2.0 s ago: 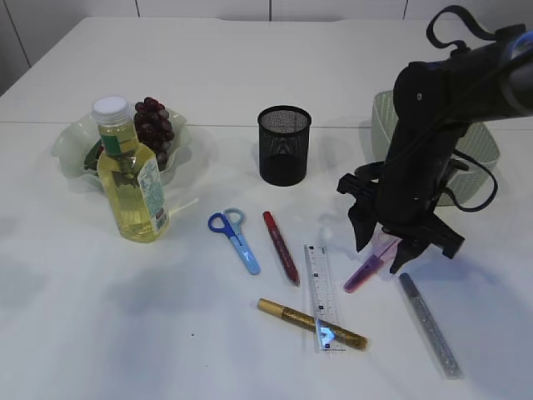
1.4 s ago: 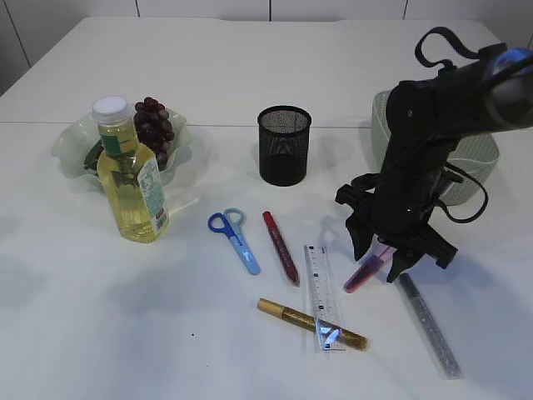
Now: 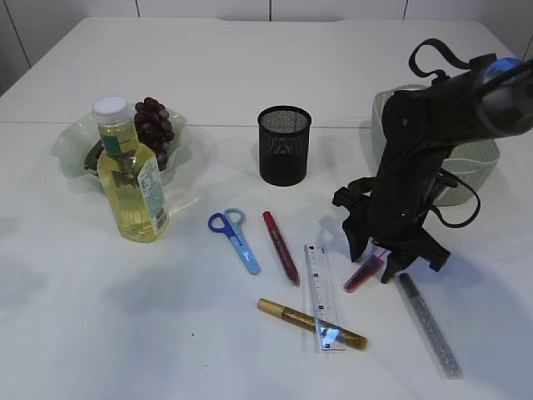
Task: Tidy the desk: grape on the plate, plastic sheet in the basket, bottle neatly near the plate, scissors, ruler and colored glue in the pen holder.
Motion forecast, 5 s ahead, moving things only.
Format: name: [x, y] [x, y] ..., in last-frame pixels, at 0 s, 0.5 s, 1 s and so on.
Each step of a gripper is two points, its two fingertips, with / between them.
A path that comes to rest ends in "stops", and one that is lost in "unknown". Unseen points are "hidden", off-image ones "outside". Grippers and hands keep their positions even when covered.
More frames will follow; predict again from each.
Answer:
pink scissors: [379, 258] [379, 258] [379, 258] [375, 249] [365, 217] [354, 165] [338, 114] [311, 79] [293, 66] [287, 61] [281, 82]
robot's right gripper: [356, 259]/[385, 279] [361, 262]/[380, 275] [365, 264]/[377, 273] [363, 258]/[375, 265] [353, 229]/[365, 235] [334, 165]/[346, 171] [330, 121]/[341, 126] [301, 81]/[311, 86] [286, 73]/[295, 76] [281, 73]/[290, 72] [276, 97]/[285, 96]

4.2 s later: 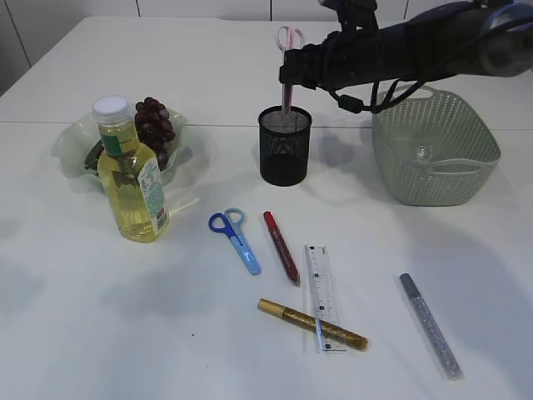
pink scissors: [289, 66] [285, 65] [281, 89] [282, 108] [282, 127] [283, 142] stops
robot's left gripper: outside outside outside outside outside outside outside/[1, 228] outside/[1, 237] outside outside outside
robot's right gripper: [282, 76]/[291, 77] [281, 83]/[290, 82] [275, 98]/[286, 96] [273, 90]/[287, 88] [307, 51]/[328, 53] [383, 103]/[410, 103] [419, 176]/[449, 173] [406, 163]/[436, 164] [320, 111]/[348, 107] [262, 104]/[288, 103] [220, 172]/[246, 168]

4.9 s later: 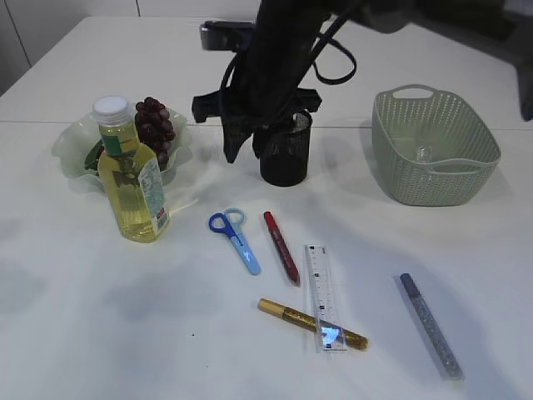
blue scissors: [235, 238] [235, 238] [235, 238] [235, 238] [235, 239] [235, 239] [235, 239] [235, 239] [235, 238] [224, 211] [232, 152]
robot's right gripper: [230, 155]/[255, 152] [218, 202]/[242, 196] [222, 218]/[242, 212] [224, 228]/[244, 222] [225, 235]/[244, 229] [228, 240]/[247, 233] [227, 248]/[245, 240] [230, 246]/[245, 240] [231, 244]/[242, 240] [217, 216]/[229, 212] [231, 160]/[244, 157]

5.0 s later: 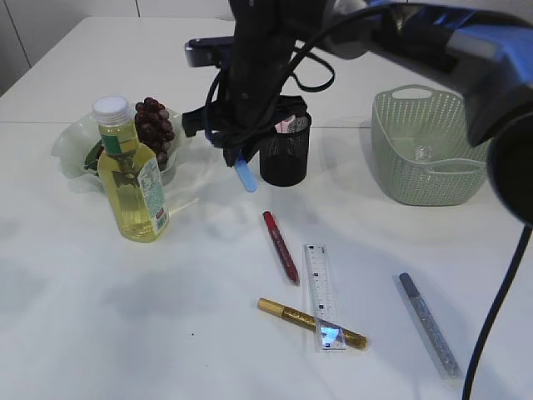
blue scissors: [232, 152] [312, 154] [380, 152] [375, 95] [335, 71] [309, 58] [292, 72] [288, 77] [286, 89] [284, 141] [283, 141]
robot's right gripper: [231, 160]/[244, 157] [328, 156]/[341, 153] [378, 158]/[391, 154] [368, 102]/[381, 102] [334, 75]/[343, 77] [302, 65]/[310, 66] [289, 82]/[295, 79] [287, 86]/[293, 82] [284, 92]/[292, 87] [282, 93]/[294, 87] [321, 50]/[336, 50]

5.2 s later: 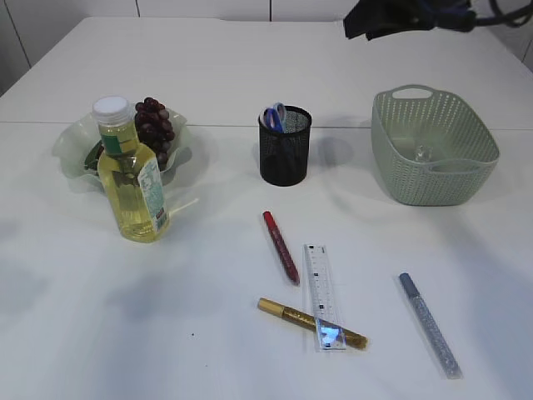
clear plastic ruler: [324, 298] [324, 298] [324, 298] [324, 298] [324, 298] [324, 298] [324, 298] [324, 298] [324, 298] [324, 298] [321, 266]
robot's right gripper: [351, 29]/[369, 31] [379, 84]/[404, 83] [346, 176]/[384, 171] [321, 212]/[364, 213] [300, 257]/[344, 260] [308, 280]/[351, 281] [307, 289]/[348, 291] [304, 291]/[344, 293] [304, 298]/[344, 299] [310, 297]/[335, 298] [308, 301]/[332, 301]

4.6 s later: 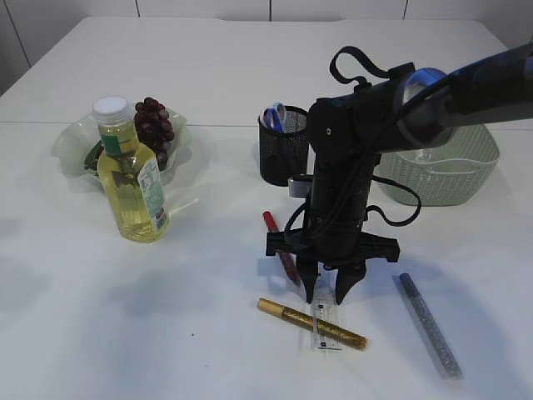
clear plastic ruler: [324, 298] [320, 258] [316, 218] [316, 147] [314, 84] [307, 70] [299, 59] [293, 89] [286, 124] [283, 127] [283, 129]
robot's right gripper: [311, 297]/[335, 298] [306, 296]/[330, 296] [290, 248]/[313, 249] [300, 140]/[317, 151] [301, 56]/[312, 64] [300, 58]/[311, 61] [292, 65]/[302, 62] [287, 85]/[296, 79] [285, 86]/[296, 77] [291, 74]/[304, 71] [349, 25]/[370, 24]

